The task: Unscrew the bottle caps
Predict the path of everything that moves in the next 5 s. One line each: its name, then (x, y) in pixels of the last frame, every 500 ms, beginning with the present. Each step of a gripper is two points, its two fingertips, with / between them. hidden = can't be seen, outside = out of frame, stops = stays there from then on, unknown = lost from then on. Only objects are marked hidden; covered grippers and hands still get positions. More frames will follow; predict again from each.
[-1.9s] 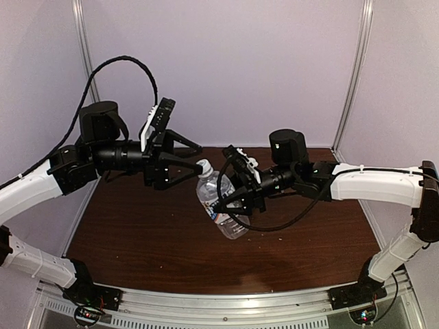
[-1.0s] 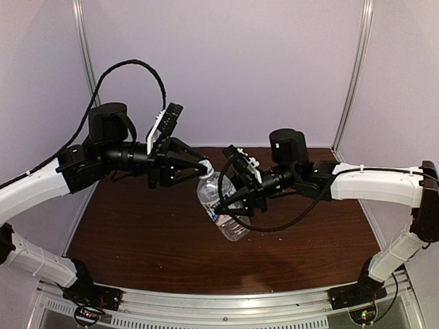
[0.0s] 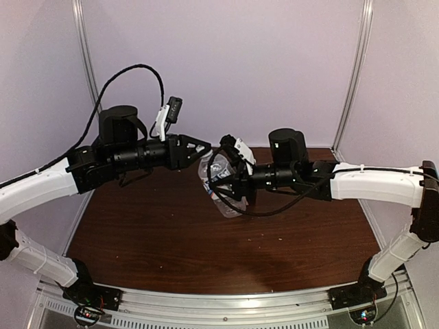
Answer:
clear water bottle: (222, 184) (222, 189) (223, 197) (224, 204) (224, 204) (223, 204) (221, 200) (223, 193) (230, 191) (233, 193) (232, 197)
white water bottle cap: (204, 148) (205, 152) (206, 159) (206, 166) (206, 165) (206, 165) (198, 153) (182, 154) (173, 191) (173, 217) (174, 219)
robot's left gripper: (201, 145)/(210, 147) (193, 137)/(205, 145) (197, 145)/(198, 163) (214, 159)/(210, 174) (214, 161)/(211, 173) (212, 160)/(210, 168) (206, 151)/(206, 156) (182, 136)/(188, 139) (160, 185)/(168, 187) (158, 189)/(166, 190) (161, 173)/(175, 177)
robot's right gripper: (211, 186)/(216, 175) (213, 189)/(216, 178) (217, 204)/(213, 192) (217, 210)/(211, 199) (218, 210)/(211, 199) (217, 211)/(211, 199) (213, 203)/(209, 192) (214, 198)/(214, 187) (222, 195)/(223, 185) (224, 195)/(226, 186) (224, 201)/(226, 192)

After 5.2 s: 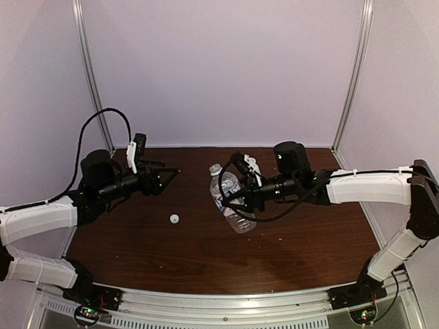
clear water bottle: (232, 199) (229, 202) (227, 205) (226, 207) (223, 207) (212, 204) (190, 189) (175, 182) (174, 184) stops
robot's left gripper: (165, 165)/(177, 171) (197, 160)/(201, 174) (215, 173)/(218, 183) (216, 177)/(218, 182) (216, 176)/(217, 181) (207, 178)/(209, 184) (185, 166)/(192, 171) (165, 155)/(172, 158) (170, 163)/(178, 166) (169, 164)/(179, 167) (159, 154)/(180, 160)
robot's right gripper: (223, 203)/(225, 194) (220, 208)/(220, 198) (217, 210)/(216, 200) (217, 212)/(217, 203) (217, 216)/(216, 198) (216, 211)/(220, 192) (224, 187)/(239, 170) (234, 169)/(256, 155) (239, 164)/(263, 152) (244, 164)/(269, 152) (247, 162)/(273, 151)

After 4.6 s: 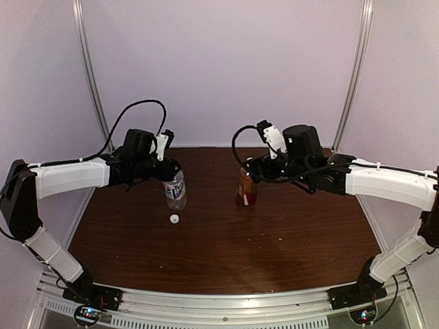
bottle with gold and red label: (248, 184) (248, 184) (248, 184) (248, 184) (247, 184) (245, 184) (239, 186) (231, 190) (218, 196) (212, 195) (213, 194)
white cap of gold and red bottle: (251, 162) hidden hidden hidden hidden hidden hidden (242, 161) (233, 162) (229, 159) (228, 158)
robot's left gripper: (168, 164)/(180, 168) (155, 149)/(178, 154) (143, 140)/(167, 144) (143, 141)/(166, 145) (143, 144)/(167, 148) (140, 147)/(163, 151) (140, 141)/(162, 145) (173, 155)/(185, 167) (201, 179)/(205, 198) (213, 185)/(215, 205) (218, 190)/(218, 201)
robot's right gripper: (244, 164)/(270, 152) (246, 160)/(272, 150) (243, 164)/(265, 156) (245, 169)/(260, 163) (246, 166)/(256, 162) (247, 165)/(254, 162) (247, 158)/(252, 154) (237, 167)/(240, 162) (230, 170)/(230, 165) (226, 167)/(225, 162) (225, 166)/(224, 161)

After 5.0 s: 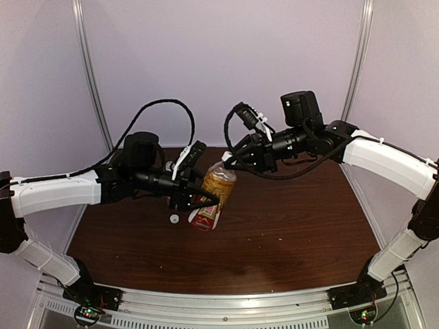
bottle with gold and red label: (213, 194) (214, 188) (215, 184) (214, 184) (213, 184) (213, 187) (212, 191) (211, 189) (211, 184) stops
white cap of gold and red bottle: (228, 158) (227, 152) (226, 147) (225, 147) (224, 147) (223, 150) (221, 151) (220, 150) stops
robot's left gripper: (218, 190)/(218, 201) (217, 184)/(219, 194) (217, 180)/(220, 190) (217, 179)/(220, 189) (216, 180)/(220, 190) (215, 181)/(218, 191) (218, 190)/(215, 201) (216, 184)/(216, 195) (213, 181)/(216, 191) stops
robot's right gripper: (225, 166)/(224, 161) (221, 152)/(229, 143) (219, 139)/(227, 136) (217, 140)/(223, 139) (217, 143)/(220, 142) (216, 146)/(218, 143) (216, 154)/(213, 149) (216, 149)/(214, 143) (214, 137)/(221, 135) (210, 140)/(217, 139) (209, 145)/(213, 144)

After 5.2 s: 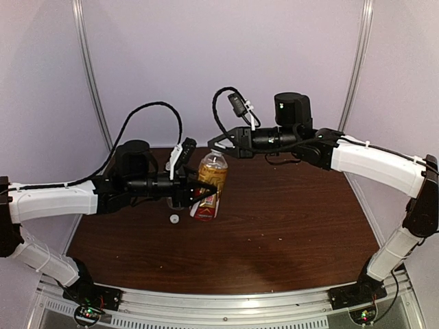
bottle with gold and red label: (209, 183) (210, 185) (210, 192) (211, 193) (211, 188) (210, 184) (210, 186) (210, 191) (209, 196) (210, 194) (211, 189)
white cap of gold and red bottle: (218, 147) (219, 147) (220, 152) (221, 154) (220, 151) (219, 148) (219, 149) (219, 152) (219, 156) (219, 154) (220, 151)
robot's left gripper: (211, 181)/(216, 190) (211, 180)/(215, 190) (216, 191)/(213, 202) (216, 191)/(213, 202) (215, 185)/(216, 195) (213, 182)/(216, 191) (212, 183)/(216, 192) (212, 183)/(216, 192) (216, 192)/(213, 203) (215, 192)/(213, 203) (215, 186)/(215, 196)
robot's right gripper: (210, 145)/(212, 144) (210, 145)/(212, 144) (214, 157)/(211, 152) (215, 155)/(212, 146) (217, 138)/(223, 133) (212, 143)/(220, 142) (211, 147)/(215, 146) (211, 148)/(215, 146) (213, 160)/(210, 154) (213, 159)/(209, 151) (215, 142)/(218, 135)

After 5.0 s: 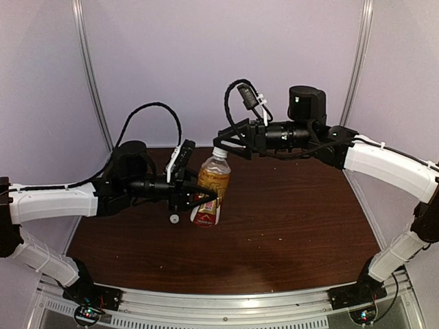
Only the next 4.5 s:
robot's left gripper: (215, 185)/(216, 195) (214, 184)/(216, 194) (213, 185)/(216, 195) (213, 184)/(216, 194) (214, 185)/(216, 194) (215, 196)/(212, 206) (214, 189)/(214, 198) (213, 184)/(215, 192) stops
robot's right gripper: (214, 142)/(219, 136) (212, 145)/(218, 142) (212, 146)/(215, 145) (212, 148)/(215, 147) (212, 150)/(214, 147) (213, 163)/(209, 156) (213, 158)/(210, 147) (212, 141)/(220, 136) (210, 147)/(216, 145) (211, 149)/(214, 147)

